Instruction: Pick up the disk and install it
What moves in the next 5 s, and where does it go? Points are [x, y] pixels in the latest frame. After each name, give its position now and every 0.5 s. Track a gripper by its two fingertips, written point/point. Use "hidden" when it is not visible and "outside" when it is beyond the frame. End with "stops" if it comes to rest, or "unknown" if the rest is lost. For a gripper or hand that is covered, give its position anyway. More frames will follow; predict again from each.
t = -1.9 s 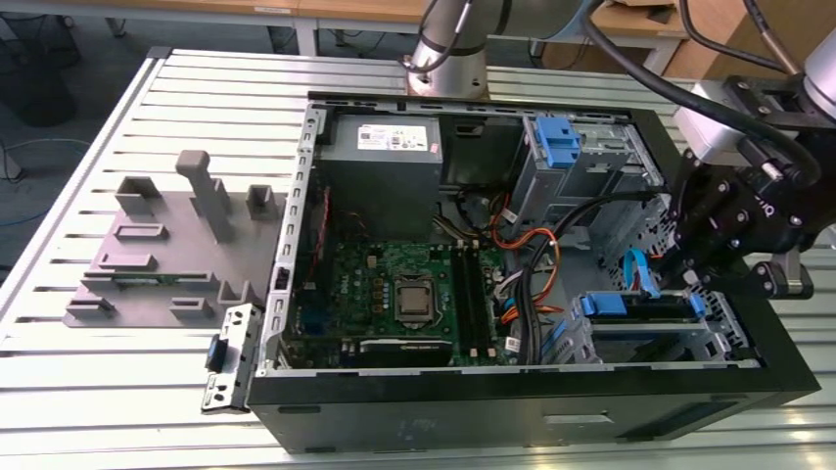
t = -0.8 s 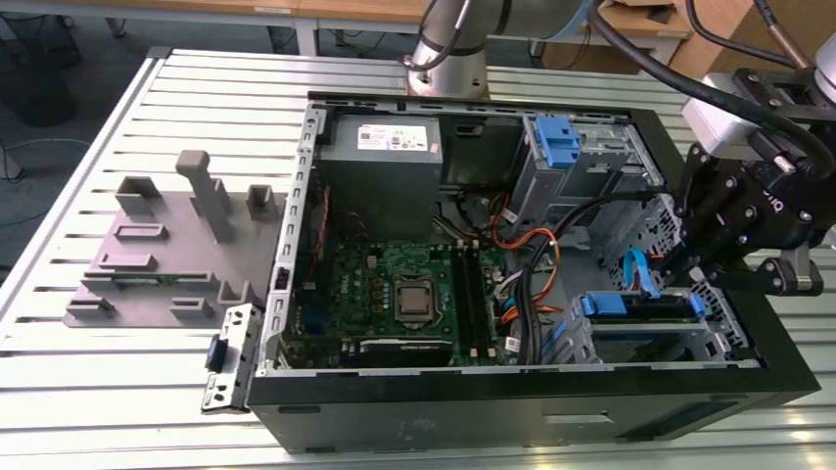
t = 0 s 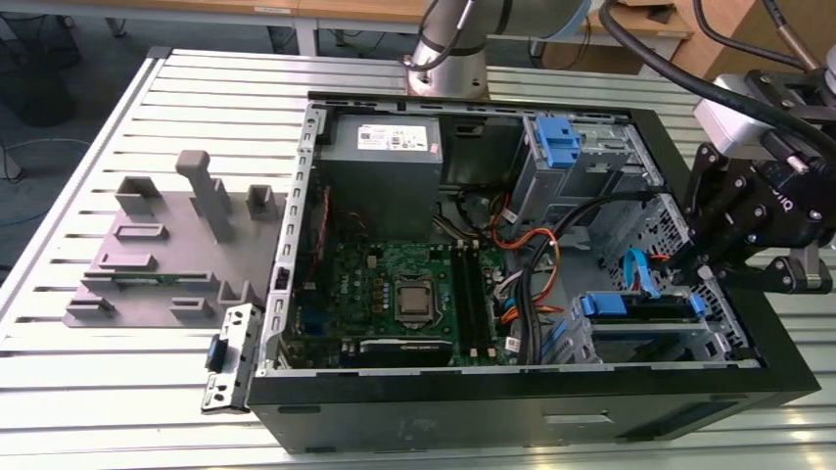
gripper: [670, 269]/[676, 283] [671, 269]/[677, 283] [672, 269]/[678, 283] [675, 269]/[682, 283] [679, 270]/[685, 283] [681, 270]/[688, 284] [680, 268]/[686, 282] [677, 263]/[683, 276] [673, 257]/[679, 271] stops

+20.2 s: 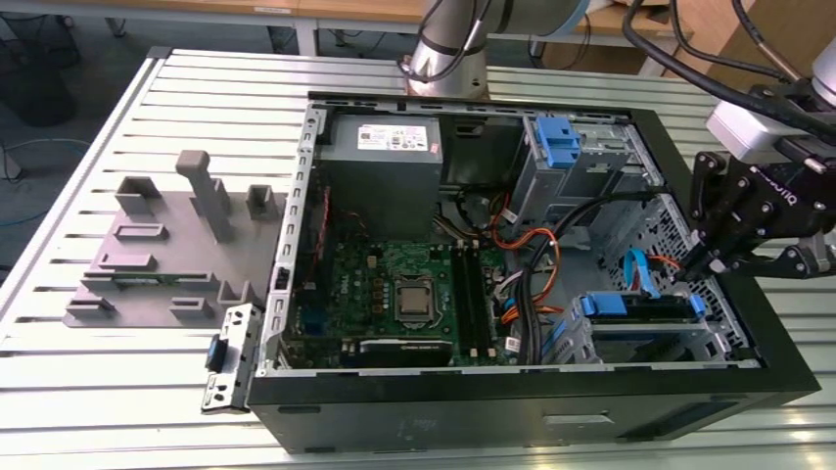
black power connector with coloured wires: [674, 270] [671, 272] [668, 274] [669, 279] [671, 284] stops
gripper: [683, 270]/[687, 276] [674, 271]/[678, 277] [674, 276]/[678, 282] [674, 281]/[678, 288] [677, 291]/[681, 297] [677, 297]/[681, 304] [676, 299]/[680, 305] stops

